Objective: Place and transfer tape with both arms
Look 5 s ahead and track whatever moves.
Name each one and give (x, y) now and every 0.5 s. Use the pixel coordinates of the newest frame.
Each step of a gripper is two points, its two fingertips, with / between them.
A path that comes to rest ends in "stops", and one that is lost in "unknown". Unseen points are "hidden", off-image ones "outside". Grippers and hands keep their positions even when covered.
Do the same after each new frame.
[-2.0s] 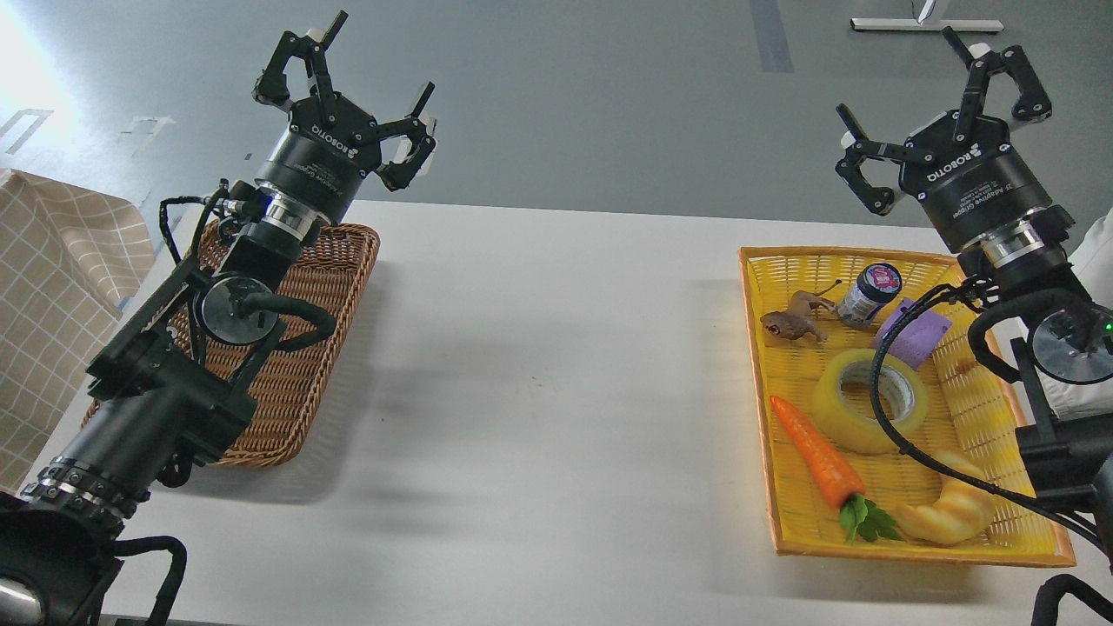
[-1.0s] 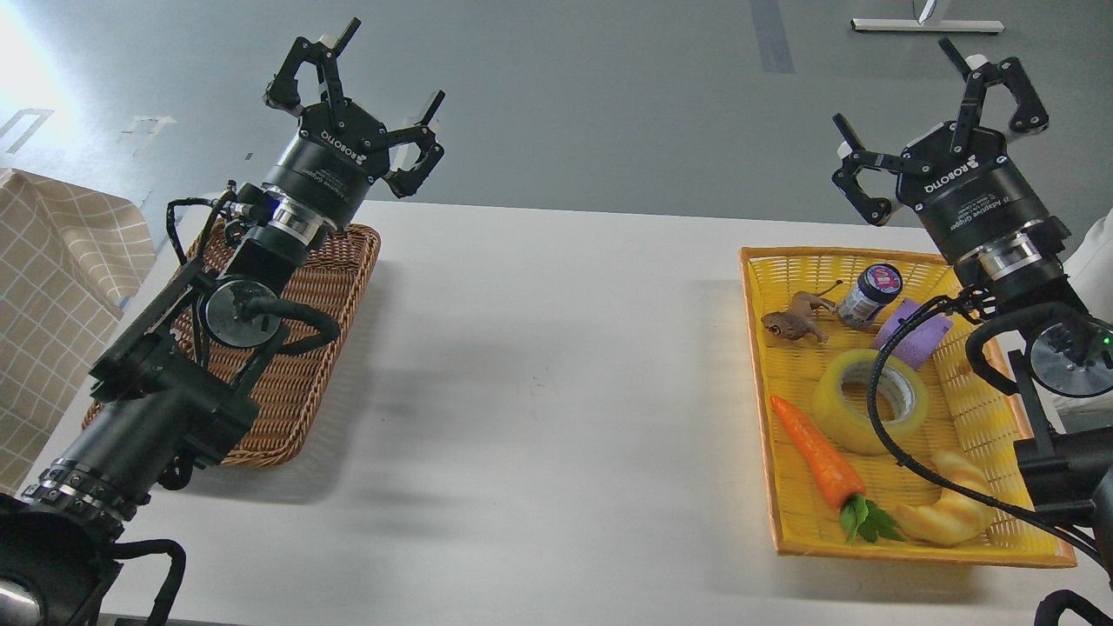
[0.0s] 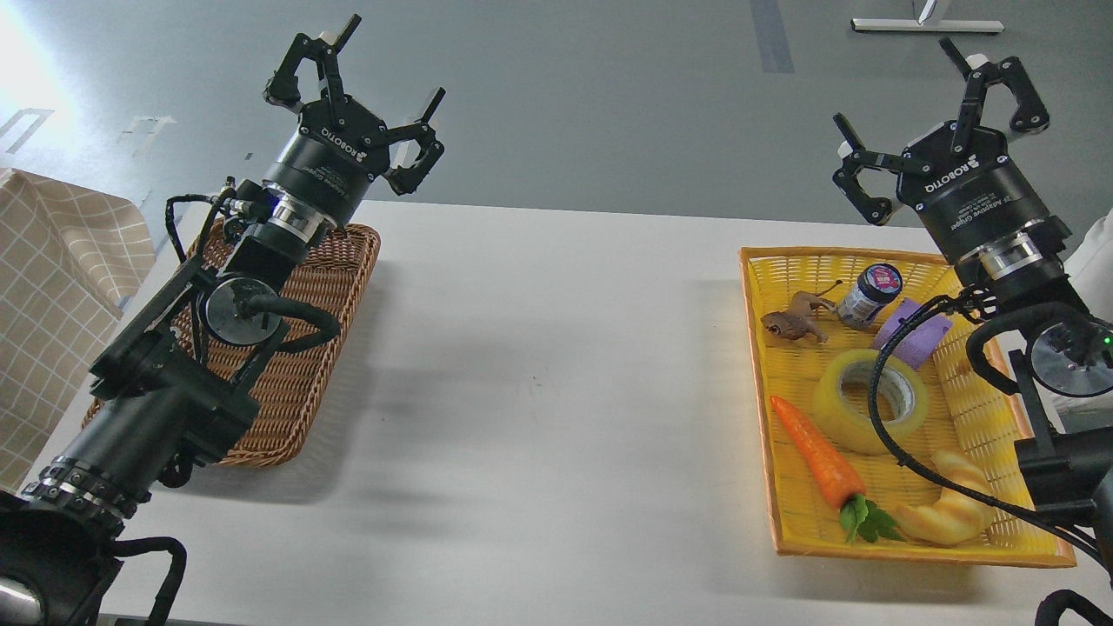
robot's left gripper: (354, 23)/(432, 88) (353, 19)/(430, 85) (356, 18)/(434, 84) (368, 22)/(442, 90) (373, 20)/(445, 90) (375, 15)/(449, 84) (380, 12)/(455, 82) stops
robot's right gripper: (942, 44)/(844, 112) (942, 43)/(845, 111) (951, 50)/(857, 122) (955, 104)/(905, 186) (919, 135)/(932, 201) (927, 182)/(982, 218) (950, 258)/(1025, 276) (932, 328)/(1011, 331) (899, 366)/(974, 363) (894, 382)/(954, 379) (892, 390)/(929, 387)

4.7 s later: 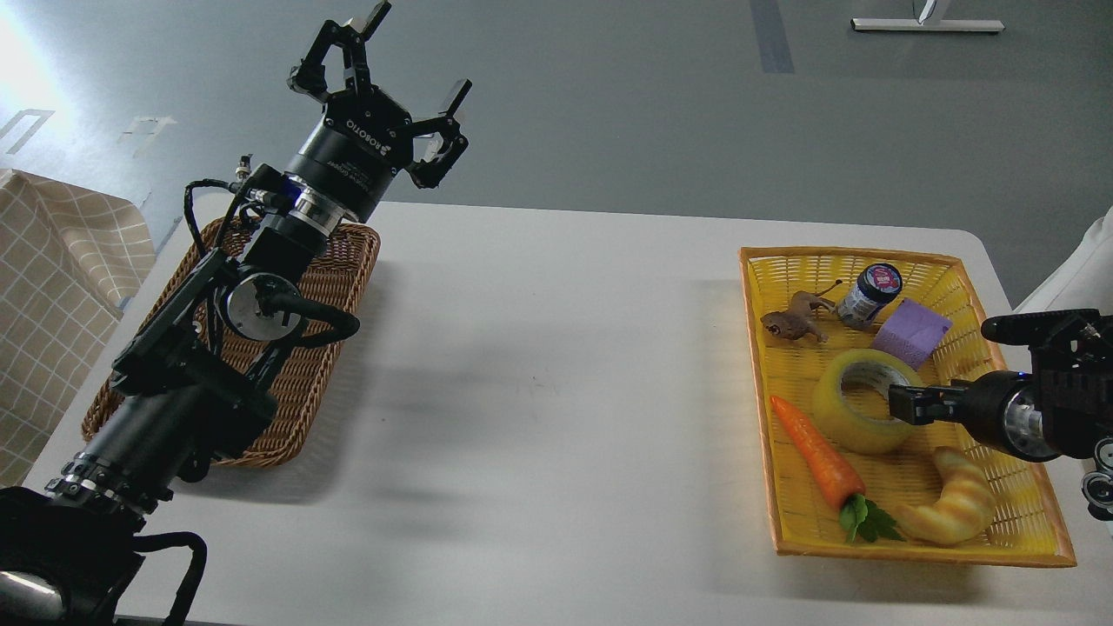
yellow tape roll: (869, 400) (871, 393) (873, 387) (857, 335) (784, 259) (692, 265) (619, 319) (594, 344) (577, 356) (577, 362) (578, 366)
robot's left gripper: (383, 8)/(458, 78) (383, 11)/(457, 81) (383, 17)/(457, 86) (388, 18)/(462, 87) (392, 14)/(466, 83) (393, 15)/(467, 84) (393, 18)/(467, 86) (393, 17)/(467, 86) (400, 18)/(474, 86) stops
robot's right gripper: (896, 390)/(942, 387) (888, 391)/(922, 388) (905, 390)/(905, 390) (936, 325)/(936, 325) (875, 229)/(875, 229) (729, 248)/(729, 248) (653, 293)/(653, 293) (622, 320)/(622, 320) (605, 333)/(605, 333) (603, 340)/(603, 340) (606, 344)/(610, 343)

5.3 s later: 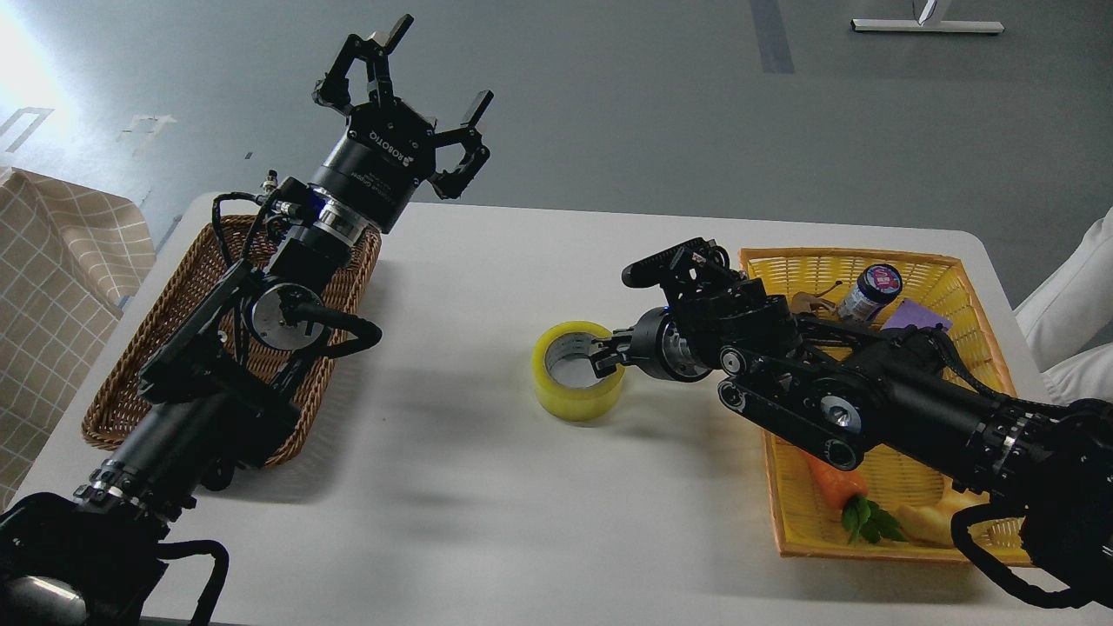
robot's left gripper: (405, 22)/(480, 90) (406, 22)/(480, 90) (408, 27)/(482, 94) (407, 49)/(478, 115) (397, 41)/(470, 107) (374, 21)/(450, 88) (344, 4)/(424, 72) outside/(419, 64) (337, 3)/(419, 70) stops
robot's right gripper: (591, 350)/(622, 337) (584, 345)/(632, 324) (636, 261)/(697, 255) (798, 81)/(815, 147) outside/(939, 31) outside/(950, 10) outside/(927, 42) outside/(899, 43) outside/(894, 51) outside/(890, 55) outside/(889, 58)

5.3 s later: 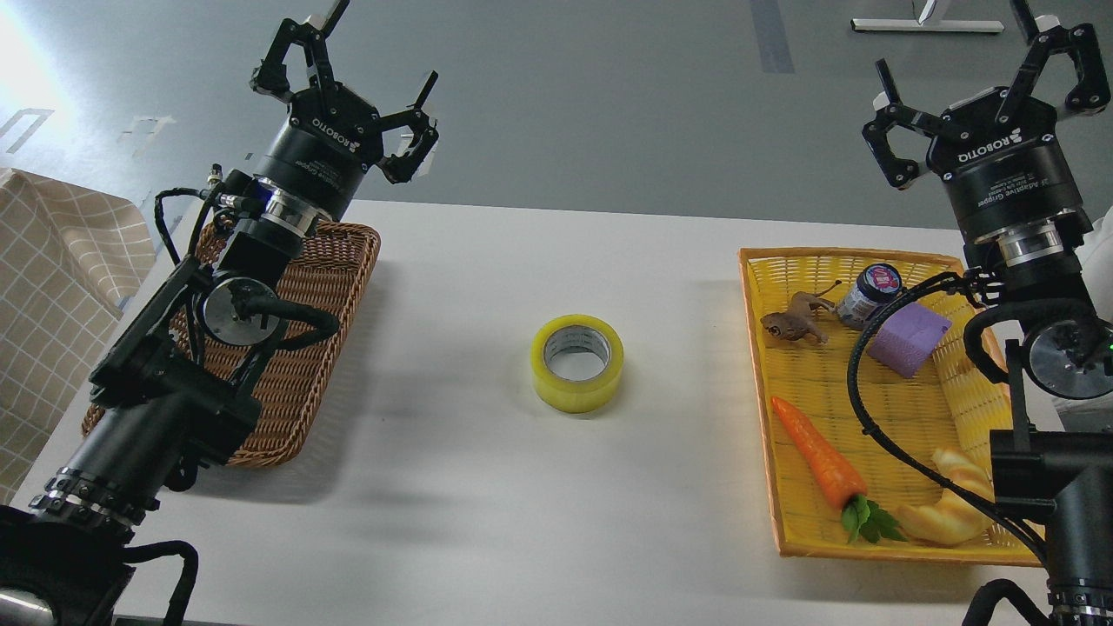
robot's left gripper: (341, 3)/(423, 70) (342, 2)/(424, 69) (343, 2)/(425, 70) (343, 1)/(426, 68) outside/(420, 69) outside/(460, 79) (555, 135)/(513, 158) (580, 240)/(524, 214) (573, 270)/(517, 237) (571, 301)/(519, 260) (603, 307)/(550, 266)
robot's right gripper: outside/(889, 59) outside/(890, 59) outside/(889, 59) outside/(889, 60) outside/(888, 59) (986, 1)/(867, 64) (980, 25)/(865, 86) (984, 21)/(868, 82) (987, 60)/(876, 115) (997, 110)/(889, 158) (1001, 114)/(893, 161)

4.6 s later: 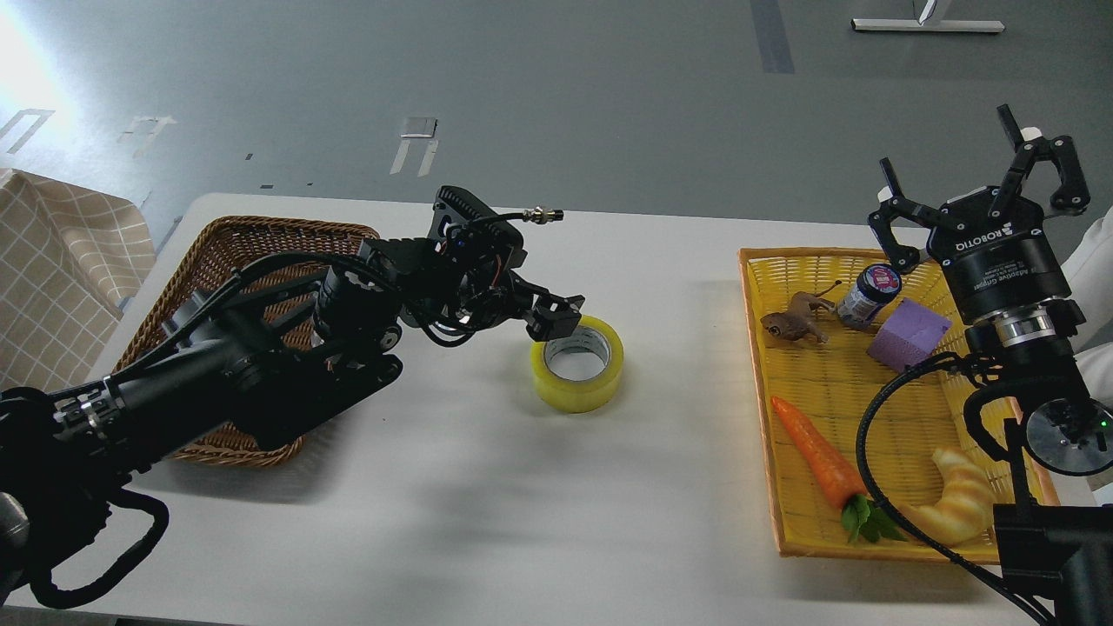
yellow tape roll: (577, 363) (577, 363) (577, 363) (577, 363) (577, 363) (576, 363) (569, 367) (581, 304) (533, 228) (431, 198) (328, 226)
robot's left gripper: (578, 302)/(526, 260) (599, 317)/(546, 276) (591, 337)/(540, 297) (586, 342)/(543, 308) (575, 345)/(537, 316) (562, 345)/(528, 321) (550, 342)/(550, 342) (565, 284)/(565, 284) (526, 200)/(526, 200) (415, 169)/(415, 169) (298, 207)/(298, 207)

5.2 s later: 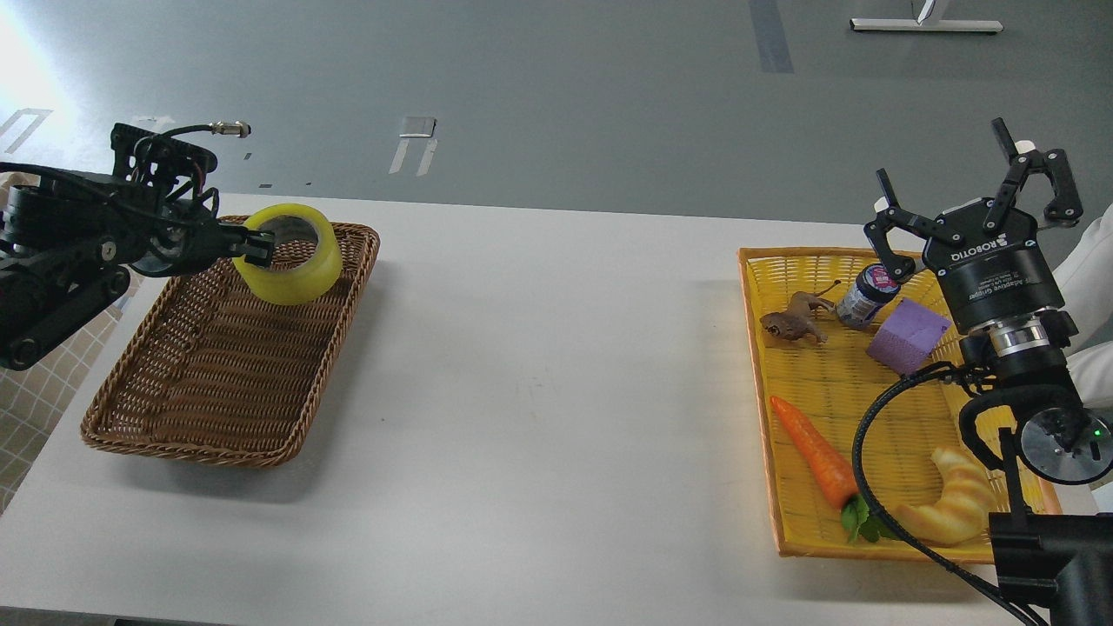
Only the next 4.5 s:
yellow tape roll: (287, 254) (256, 293) (246, 317) (242, 328) stops
robot's left gripper: (266, 235)/(266, 235) (230, 282)/(230, 282) (224, 305)/(224, 305) (237, 318)/(194, 311) (245, 301)/(189, 297) (288, 127)/(237, 143) outside/(393, 26) outside/(507, 28) outside/(428, 12) outside/(369, 11)
robot's right gripper: (995, 124)/(888, 169) (994, 128)/(888, 172) (995, 128)/(889, 173) (994, 128)/(888, 173) (996, 128)/(890, 172) (996, 126)/(890, 171) (1012, 113)/(902, 160) (1054, 62)/(936, 119) (1055, 33)/(938, 94) (1017, 40)/(911, 100)

